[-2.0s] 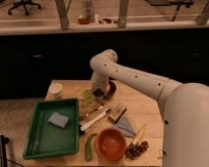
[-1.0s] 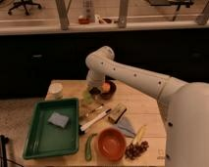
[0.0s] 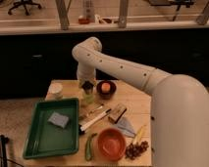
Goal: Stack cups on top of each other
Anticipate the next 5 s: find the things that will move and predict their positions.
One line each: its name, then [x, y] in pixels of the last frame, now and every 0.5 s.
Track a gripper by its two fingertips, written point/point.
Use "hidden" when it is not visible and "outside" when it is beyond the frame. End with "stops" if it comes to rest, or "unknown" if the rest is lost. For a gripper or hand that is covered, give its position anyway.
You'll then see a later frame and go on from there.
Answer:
black cup: [88, 87] [87, 88] [87, 89] [86, 89] [86, 90] [86, 91] [86, 91] [85, 92] [86, 94] stops
robot's right gripper: [86, 89]/[85, 89] [85, 90]/[84, 90] [86, 91]/[84, 91] [85, 92]/[84, 92] [85, 93]/[83, 93] [85, 93]/[83, 94] [90, 94]/[79, 95] [95, 93]/[75, 95] [94, 92]/[74, 95] [95, 91]/[75, 94] [95, 90]/[74, 93]

